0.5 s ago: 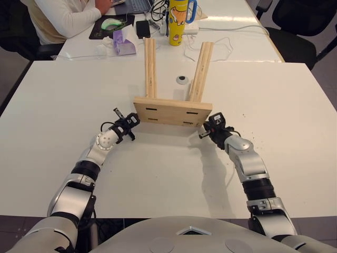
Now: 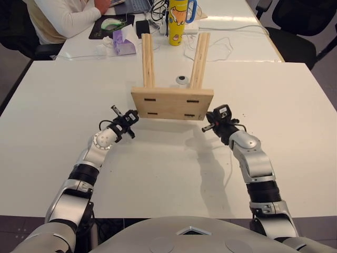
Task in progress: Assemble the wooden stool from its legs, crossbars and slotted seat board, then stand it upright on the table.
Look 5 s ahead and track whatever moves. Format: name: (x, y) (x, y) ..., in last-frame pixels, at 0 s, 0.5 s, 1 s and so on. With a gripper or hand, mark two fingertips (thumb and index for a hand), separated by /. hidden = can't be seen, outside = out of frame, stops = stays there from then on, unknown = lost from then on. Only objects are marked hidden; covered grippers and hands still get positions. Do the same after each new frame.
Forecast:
wooden stool: (174, 83) (166, 81) (157, 79) (148, 77) (157, 76) (165, 76) (177, 72) (179, 72) (177, 73) (175, 75) (180, 88)
left gripper: (138, 110)/(141, 112) (120, 100)/(122, 102) (102, 90)/(104, 91) (83, 80)/(86, 81) (110, 77)/(112, 78) (136, 74)/(138, 76) (158, 84)/(161, 86) (135, 79)/(137, 80) (131, 79)/(134, 80) (135, 81)/(138, 83) (138, 95)/(141, 97)
right gripper: (205, 114)/(207, 112) (202, 100)/(204, 98) (199, 86)/(202, 84) (196, 71)/(199, 70) (196, 73)/(199, 71) (196, 74)/(199, 72) (205, 69)/(207, 68) (217, 74)/(220, 73) (214, 83)/(217, 82) (207, 93)/(209, 91) (213, 112)/(216, 110)

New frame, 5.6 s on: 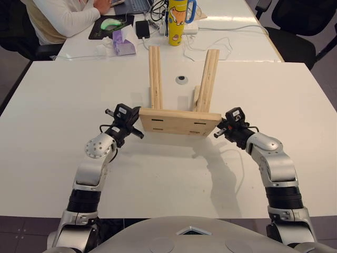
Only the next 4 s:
wooden stool: (182, 99) (180, 99) (179, 96) (179, 89) (184, 84) (183, 82) (179, 83) stops
left gripper: (138, 106)/(141, 109) (138, 118)/(141, 119) (138, 123)/(141, 125) (138, 106)/(140, 108) (137, 73)/(140, 75) (122, 74)/(125, 75) (97, 99)/(100, 99) (113, 106)/(116, 106) (117, 105)/(120, 105)
right gripper: (217, 122)/(220, 120) (213, 128)/(215, 126) (211, 128)/(214, 125) (219, 105)/(222, 103) (231, 70)/(234, 68) (239, 72)/(242, 70) (242, 98)/(245, 96) (230, 105)/(233, 104) (228, 103)/(231, 102)
human hand: (109, 1)/(113, 2) (112, 1)/(116, 2) (115, 1)/(118, 3) (116, 1)/(119, 3) (115, 1)/(119, 3) (112, 1)/(115, 2) (106, 1)/(110, 1) (109, 7)/(114, 9) (112, 16)/(120, 21)

